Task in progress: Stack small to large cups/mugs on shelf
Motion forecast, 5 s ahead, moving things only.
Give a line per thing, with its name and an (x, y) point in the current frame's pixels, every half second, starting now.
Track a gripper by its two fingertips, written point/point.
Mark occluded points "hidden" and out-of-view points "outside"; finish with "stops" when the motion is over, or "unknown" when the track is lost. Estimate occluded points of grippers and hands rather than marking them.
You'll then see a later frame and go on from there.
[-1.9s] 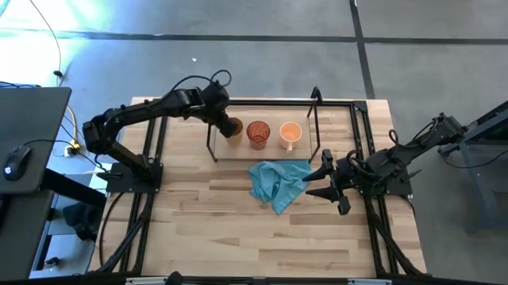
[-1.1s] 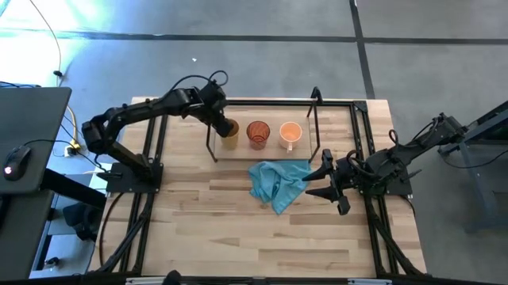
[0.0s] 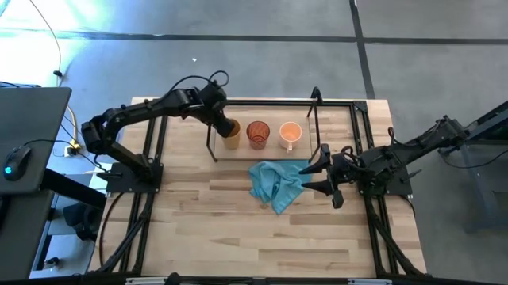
robot's left gripper: (225, 122)/(225, 122) (225, 122)/(225, 122) (226, 123)/(226, 123) (226, 123)/(226, 123) (227, 122)/(229, 124) (227, 122)/(230, 125) (227, 121)/(231, 125) (223, 115)/(228, 120) (224, 95)/(227, 101) (219, 103)/(219, 112) (206, 103)/(208, 111)
robot's right gripper: (301, 184)/(299, 173) (301, 184)/(299, 174) (302, 185)/(299, 175) (302, 186)/(299, 175) (302, 186)/(299, 175) (302, 186)/(299, 175) (302, 186)/(299, 175) (302, 186)/(299, 175) (317, 165)/(315, 153) (331, 138)/(331, 127) (331, 127)/(333, 117)

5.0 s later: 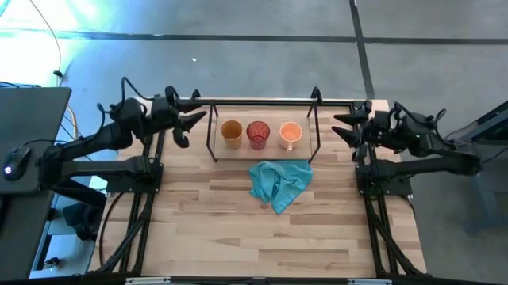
robot's left gripper: (205, 103)/(207, 111) (204, 105)/(207, 111) (206, 114)/(209, 120) (210, 124)/(212, 131) (213, 134)/(215, 141) (208, 134)/(209, 141) (202, 134)/(204, 140) (201, 135)/(202, 142) (201, 141)/(203, 147) (209, 149)/(211, 156) (191, 141)/(192, 145)
robot's right gripper: (331, 127)/(333, 117) (328, 129)/(329, 120) (328, 131)/(329, 122) (328, 132)/(328, 124) (328, 132)/(328, 125) (328, 132)/(328, 124) (327, 131)/(328, 124) (327, 131)/(328, 124) (327, 131)/(328, 124) (323, 129)/(324, 122) (319, 129)/(321, 122)

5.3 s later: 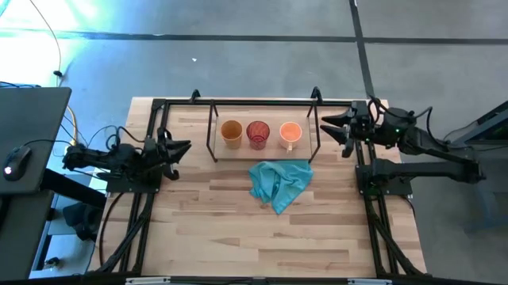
robot's left gripper: (191, 142)/(192, 144) (196, 149)/(196, 152) (198, 170)/(198, 172) (199, 164)/(199, 167) (199, 159)/(199, 162) (200, 154)/(200, 157) (201, 156)/(201, 159) (203, 162)/(203, 164) (200, 160)/(199, 162) (200, 159)/(200, 162) (201, 156)/(201, 158)
robot's right gripper: (320, 126)/(321, 119) (320, 121)/(322, 116) (321, 119)/(322, 114) (319, 120)/(321, 115) (312, 122)/(314, 117) (314, 120)/(315, 114) (322, 115)/(324, 110) (330, 116)/(331, 111) stops

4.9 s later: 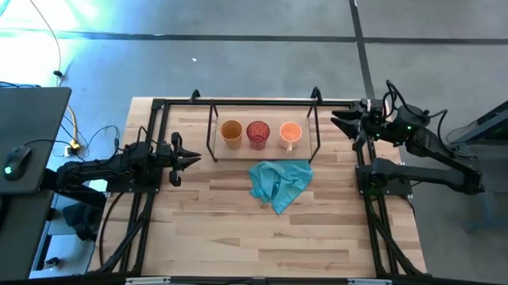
robot's right gripper: (330, 118)/(331, 112) (329, 121)/(330, 116) (320, 142)/(320, 135) (322, 150)/(320, 142) (333, 149)/(332, 141) (330, 153)/(329, 145) (347, 148)/(347, 139) (361, 147)/(361, 138) (378, 147)/(378, 137) (367, 148)/(367, 139) (335, 161)/(332, 153)

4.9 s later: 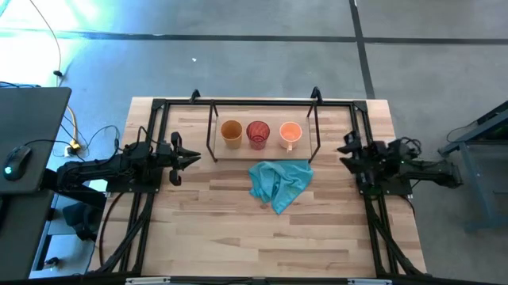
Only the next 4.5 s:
robot's right gripper: (340, 157)/(337, 149) (326, 167)/(323, 161) (319, 167)/(318, 160) stops

